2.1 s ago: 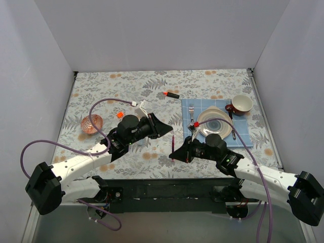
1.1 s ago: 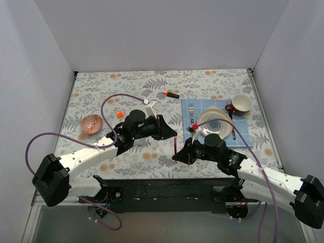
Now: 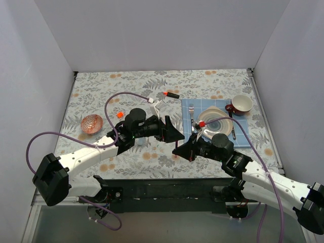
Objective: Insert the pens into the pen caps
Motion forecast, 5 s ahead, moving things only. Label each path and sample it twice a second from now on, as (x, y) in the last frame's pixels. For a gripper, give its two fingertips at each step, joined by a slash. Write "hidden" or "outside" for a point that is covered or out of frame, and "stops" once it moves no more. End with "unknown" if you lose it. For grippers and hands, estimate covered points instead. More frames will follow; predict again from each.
red pen: (177, 146) (176, 147) (177, 146) (176, 140) (177, 136) (165, 130) (150, 124) (137, 125) (133, 128) (133, 137) (133, 139)
robot's left gripper: (177, 134)/(185, 137) (180, 129)/(186, 132) (181, 131)/(182, 132) (176, 126)/(177, 127) (176, 122)/(177, 122) (177, 117)/(178, 117) (155, 105)/(157, 104) (135, 117)/(138, 116) (133, 119)/(135, 119) (131, 127)/(138, 126) (117, 114)/(129, 111)
robot's right gripper: (173, 151)/(173, 151) (173, 152)/(173, 152) (173, 153)/(173, 153) (175, 147)/(175, 147) (177, 141)/(177, 141) (176, 139)/(176, 139) (185, 139)/(191, 132) (186, 143)/(193, 137) stops

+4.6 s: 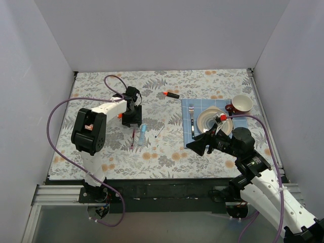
robot's left gripper: (129, 126)/(138, 126) (107, 113)/(117, 109) (74, 128)/(85, 117) (70, 142)/(77, 128) (73, 153)/(77, 139) (82, 158)/(82, 147) (86, 159)/(85, 152) (86, 160)/(86, 155) (86, 160)/(86, 157) (84, 160)/(84, 157) (82, 161)/(82, 154)
robot's right gripper: (187, 144)/(193, 138) (187, 145)/(194, 139) (187, 146)/(193, 140) (187, 141)/(194, 135) (188, 141)/(195, 135) (188, 140)/(194, 135) stops

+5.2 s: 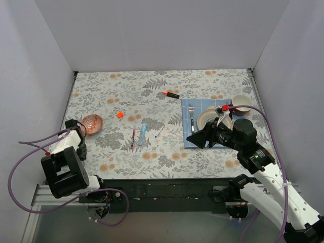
thin white pen with blue tip: (159, 132) (159, 132) (159, 132) (159, 132) (159, 132) (161, 132) (170, 140) (189, 159) (193, 161) (195, 163) (194, 159)
robot's left gripper: (82, 160)/(81, 156) (82, 159)/(82, 157) (94, 135)/(94, 133) (104, 126)/(105, 125) (108, 126)/(110, 124) (109, 125)/(110, 124) (110, 125)/(111, 124) (138, 129)/(140, 130) (151, 143)/(151, 145) (154, 146)/(154, 150) (156, 138)/(159, 151)
robot's right gripper: (187, 137)/(194, 134) (187, 135)/(193, 132) (177, 134)/(184, 136) (168, 128)/(173, 130) (161, 128)/(166, 131) (158, 132)/(162, 134) (171, 140)/(171, 140) (184, 159)/(184, 159) (191, 163)/(191, 163) (193, 162)/(193, 162) (192, 157)/(192, 157)

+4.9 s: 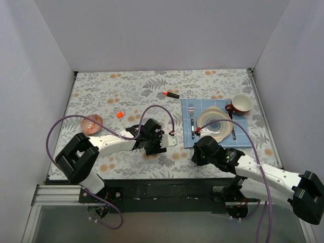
thin white pen with blue tip: (195, 161) (190, 152) (185, 148) (182, 144) (181, 144) (180, 143) (184, 142) (189, 141) (193, 139) (197, 138) (198, 138)
robot's left gripper: (155, 142)/(156, 152) (164, 128)/(172, 139) (180, 131)/(186, 135) (183, 136)/(186, 137) (187, 136)/(188, 136) (182, 134)/(189, 136) (153, 119)/(158, 113) (146, 140)/(152, 134) (148, 149)/(155, 144) (149, 151)/(155, 146) (152, 149)/(156, 146)
robot's right gripper: (193, 159)/(193, 159) (188, 151)/(188, 151) (183, 145)/(183, 145) (182, 142)/(182, 142) (179, 146)/(182, 145) (180, 146)/(180, 146) (184, 144)/(184, 144) (186, 143)/(186, 143) (189, 143)/(189, 143) (191, 142)/(191, 142) (192, 143)/(193, 143)

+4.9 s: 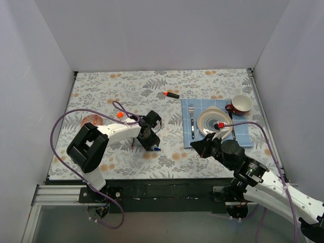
thin white pen with blue tip: (198, 138) (199, 137) (200, 137) (199, 137) (192, 142) (181, 147) (178, 146) stops
small blue pen cap: (157, 149) (157, 149) (157, 149) (156, 150) (158, 146) (170, 128) (175, 131) (176, 131) (176, 132) stops
robot's left gripper: (152, 150)/(157, 146) (153, 145)/(158, 141) (152, 148)/(158, 143) (152, 151)/(156, 148) (155, 146)/(157, 145) (169, 125)/(170, 123) (175, 127)/(176, 127) (175, 127)/(176, 127) (176, 127)/(177, 127) stops
robot's right gripper: (192, 143)/(192, 143) (193, 143)/(193, 143) (194, 142)/(194, 142) (194, 143)/(194, 143) (187, 149)/(187, 149) (177, 154)/(177, 154) (174, 153)/(174, 153) stops

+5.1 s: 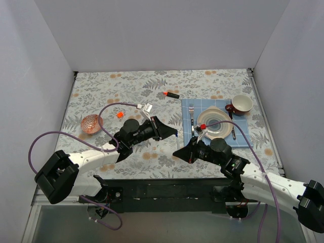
thin white pen with blue tip: (178, 145) (178, 145) (177, 145) (177, 145) (177, 145) (178, 145) (178, 144) (180, 143) (181, 142) (184, 140) (185, 137)
small blue pen cap: (176, 135) (176, 136) (175, 133) (176, 134) (176, 134) (177, 136) (177, 136) (178, 135) (179, 135) (182, 133) (183, 130)
robot's left gripper: (176, 130)/(177, 130) (175, 132)/(176, 132) (173, 128)/(174, 128) (175, 129)/(176, 129) (176, 130)/(177, 130) (177, 132)/(178, 132) (178, 133)/(179, 133) (177, 132)/(178, 132) (179, 133)/(180, 133) (181, 131)/(182, 131) (185, 129)/(186, 129)
robot's right gripper: (174, 153)/(174, 153) (174, 152)/(174, 152) (173, 153)/(173, 153) (173, 153)/(173, 153) (173, 153)/(173, 153) (173, 152)/(173, 152) (175, 151)/(175, 151) (176, 149)/(176, 149) (179, 148)/(179, 148) (183, 146)/(183, 146) (186, 143)/(187, 143)

